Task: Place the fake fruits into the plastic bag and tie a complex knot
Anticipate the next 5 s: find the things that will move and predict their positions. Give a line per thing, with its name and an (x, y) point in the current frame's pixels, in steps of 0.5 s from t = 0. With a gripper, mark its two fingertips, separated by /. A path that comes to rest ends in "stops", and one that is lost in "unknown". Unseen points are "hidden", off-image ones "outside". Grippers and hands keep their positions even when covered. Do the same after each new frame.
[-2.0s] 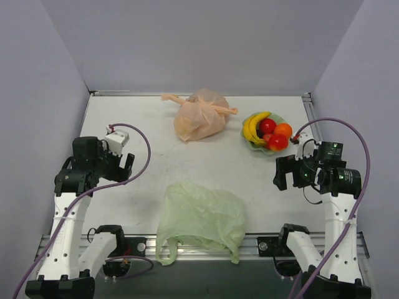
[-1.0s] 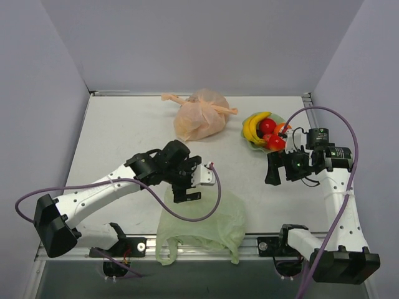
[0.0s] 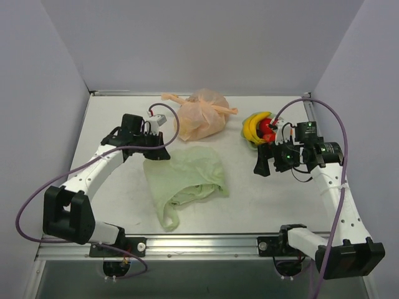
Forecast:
light green plastic bag: (184, 179) (184, 177) (184, 174) (186, 167) (188, 170) (187, 169) (184, 162) stops
robot's left gripper: (170, 158)/(170, 158) (169, 160)/(169, 160) (170, 159)/(170, 159) (157, 128)/(169, 135) (164, 162)/(176, 177) (179, 160)/(189, 175) (183, 162)/(183, 162) (181, 154)/(181, 154) (182, 152)/(182, 152) (168, 144)/(168, 144) (166, 147)/(166, 147)
robot's right gripper: (255, 171)/(273, 165) (231, 183)/(245, 173) (223, 181)/(224, 180) (218, 170)/(218, 170) (218, 171)/(218, 171) (215, 174)/(215, 174) (213, 145)/(220, 143) (219, 149)/(233, 149) (203, 160)/(217, 162) (216, 151)/(216, 151) (217, 163)/(229, 160)

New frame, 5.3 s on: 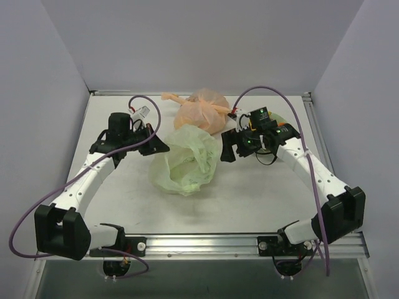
light green plastic bag: (186, 161) (185, 161) (185, 159) (189, 162) (186, 163) (180, 162) stops
red-orange fake fruit: hidden (278, 143) (278, 143) (278, 143) (278, 143) (278, 143) (278, 143) (278, 143) (277, 143) (259, 141) (230, 143)
robot's left gripper: (169, 149)/(169, 149) (177, 146)/(177, 146) (178, 146)/(178, 146) (177, 140)/(177, 140) (173, 145)/(173, 145) (166, 150)/(166, 150) (161, 142)/(161, 142) stops
robot's right gripper: (221, 160)/(235, 153) (215, 165)/(228, 150) (209, 163)/(212, 160) (214, 154)/(214, 154) (220, 151)/(220, 151) (231, 137)/(241, 133) (266, 129)/(283, 128) (267, 137)/(287, 135) (269, 142)/(286, 141) (264, 140)/(279, 139) (207, 168)/(215, 154)

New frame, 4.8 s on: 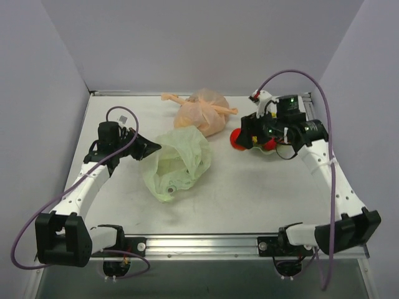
light green plastic bag: (178, 162) (178, 161) (177, 160) (176, 159) (177, 157) (183, 152) (193, 159) (192, 161) (186, 160) (185, 161) (183, 162)
red-orange fake fruit: (240, 139) (219, 147) (197, 155) (180, 160) (181, 158) (181, 156) hidden (184, 179) (182, 184) (180, 185) (179, 185)
robot's left gripper: (160, 146)/(160, 146) (161, 145)/(161, 145) (164, 144)/(164, 144) (165, 145)/(165, 145) (165, 143)/(165, 143) (164, 142)/(164, 142) (166, 142)/(166, 142) (166, 149)/(166, 149) (159, 157)/(159, 157) (158, 160)/(158, 160) (154, 160)/(154, 160)
robot's right gripper: (237, 141)/(250, 135) (184, 182)/(189, 166) (168, 163)/(178, 143) (185, 175)/(188, 153) (193, 194)/(188, 176) (191, 173)/(191, 173) (207, 170)/(207, 170) (216, 193)/(213, 174) (243, 141)/(257, 134) (255, 119)/(268, 121) (245, 123)/(259, 127)

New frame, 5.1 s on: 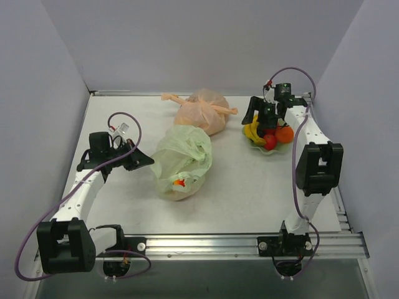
light green plastic bag: (183, 162) (181, 163) (181, 163) (181, 163) (181, 163) (181, 163) (180, 163) (177, 161) (175, 163) (182, 180) (182, 183)
red-orange fake fruit: (178, 185) (176, 184) (176, 184) (176, 186) (177, 186) (176, 186) (175, 186) (170, 186) (164, 187) (163, 201) (163, 203)
yellow banana bunch: (254, 129) (252, 129) (252, 128) (242, 114) (209, 115) (161, 146) (169, 143) (171, 158) (172, 166) (182, 184) (186, 187)
robot's left gripper: (154, 161)/(154, 161) (151, 161)/(151, 161) (150, 161)/(150, 161) (150, 162)/(150, 162) (152, 162)/(152, 162) (153, 161)/(153, 161) (155, 160)/(155, 160) (155, 156)/(155, 156) (154, 148)/(154, 148) (154, 150)/(154, 150) (155, 154)/(155, 154)
robot's right gripper: (242, 124)/(256, 128) (238, 130)/(252, 132) (240, 132)/(247, 133) (245, 119)/(252, 120) (182, 144)/(186, 137) (163, 177)/(163, 167) (174, 171)/(175, 161) (188, 179)/(184, 166) (192, 176)/(181, 156) (194, 177)/(181, 154) (194, 162)/(189, 138)

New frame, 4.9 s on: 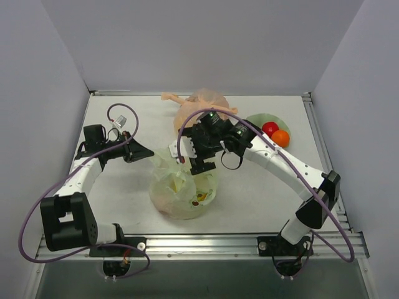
light green plastic bag: (183, 183) (182, 181) (181, 180) (185, 167) (193, 159) (193, 160) (193, 157) stops
red-orange fake fruit: (163, 203) (162, 200) (160, 198) (166, 185) (175, 174) (174, 173) stops
yellow banana bunch: (186, 188) (186, 185) (185, 186) (184, 173) (188, 166) stops
robot's left gripper: (154, 153)/(154, 153) (154, 141)/(154, 141) (157, 138)/(157, 138) (139, 111)/(146, 109) (151, 134)/(164, 142) (164, 152)/(172, 157) (152, 139)/(152, 139) (155, 137)/(155, 137) stops
robot's right gripper: (195, 167)/(188, 143) (192, 166)/(188, 142) (174, 169)/(172, 162) (190, 127)/(190, 127) (213, 132)/(213, 132) (211, 134)/(211, 134) (217, 126)/(217, 126) (223, 116)/(233, 115) (268, 134)/(287, 129) (270, 142)/(287, 135) (274, 141)/(286, 136)

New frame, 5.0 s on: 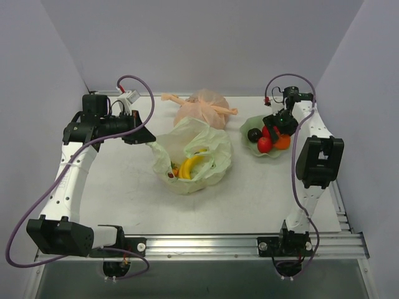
fake orange: (281, 140) (225, 116) (174, 146) (175, 168) (178, 186) stops
small red fruit: (264, 145) (266, 145) hidden hidden (266, 145) (266, 145) (265, 145) (264, 145) (264, 145) (263, 137) (262, 125)
robot's right gripper: (273, 142)/(286, 136) (221, 119)/(231, 109) (170, 150)/(178, 139) (190, 134)/(203, 122) (258, 133)/(275, 130) (259, 144)/(275, 143) (263, 147)/(271, 146) (264, 133)/(281, 131) (257, 143)/(273, 142) (254, 149)/(268, 148) (255, 137)/(267, 136)

